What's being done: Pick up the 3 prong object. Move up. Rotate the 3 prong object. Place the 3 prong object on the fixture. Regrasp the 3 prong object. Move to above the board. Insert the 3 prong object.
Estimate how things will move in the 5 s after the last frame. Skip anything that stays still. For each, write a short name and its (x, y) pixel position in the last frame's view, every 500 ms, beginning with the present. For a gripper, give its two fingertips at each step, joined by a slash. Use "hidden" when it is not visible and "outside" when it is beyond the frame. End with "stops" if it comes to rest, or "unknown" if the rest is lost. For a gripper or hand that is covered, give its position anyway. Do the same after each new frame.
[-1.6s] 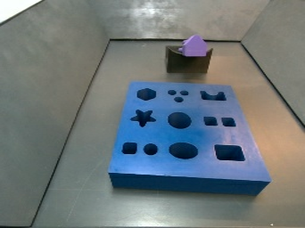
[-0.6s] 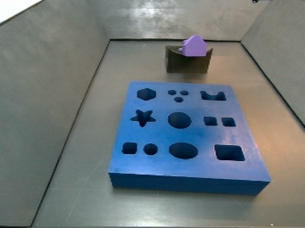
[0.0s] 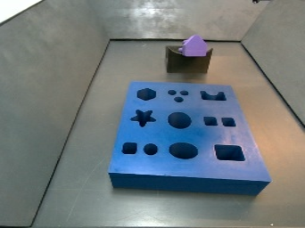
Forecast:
purple three-prong object: (193, 47) (193, 47) (193, 47) (193, 47) (193, 47) (193, 47) (192, 47) (192, 40) (195, 19) (199, 1) hidden
gripper: outside outside outside outside (205, 11)/(171, 8) (201, 33)/(170, 32) (200, 50)/(170, 50) (193, 54)/(180, 54) (198, 26)/(184, 26) outside outside

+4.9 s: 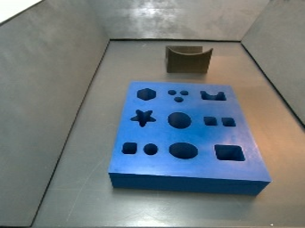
purple three-prong object: hidden hidden hidden (158, 1) (160, 2) (159, 2) (158, 2) (159, 2) (160, 3) (167, 4) (174, 7)

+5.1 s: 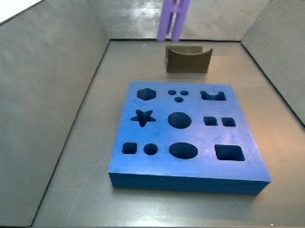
purple three-prong object: (175, 7) (180, 16) (185, 26) (185, 37) (186, 40) (184, 39) (182, 42) (179, 46) (178, 49) (178, 51) (178, 52)
gripper: outside outside (199, 17)/(176, 16) (196, 45)/(175, 42) (199, 40)/(178, 36) (195, 41)/(175, 36) (192, 44)/(174, 38) (188, 47)/(172, 41) (184, 54)/(170, 47) (186, 53)/(172, 47) (184, 53)/(170, 46)

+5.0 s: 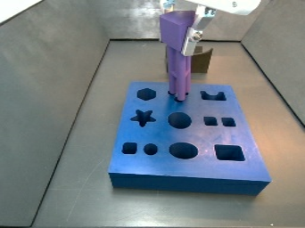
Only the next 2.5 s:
purple three-prong object: (178, 52) (177, 54) (176, 55) (175, 56) (173, 58) (174, 65)
gripper: (184, 53)/(170, 46) (181, 55)/(168, 48) (180, 55)/(168, 48) (181, 56)/(170, 48) (176, 60)/(166, 52) (176, 65)/(167, 57)

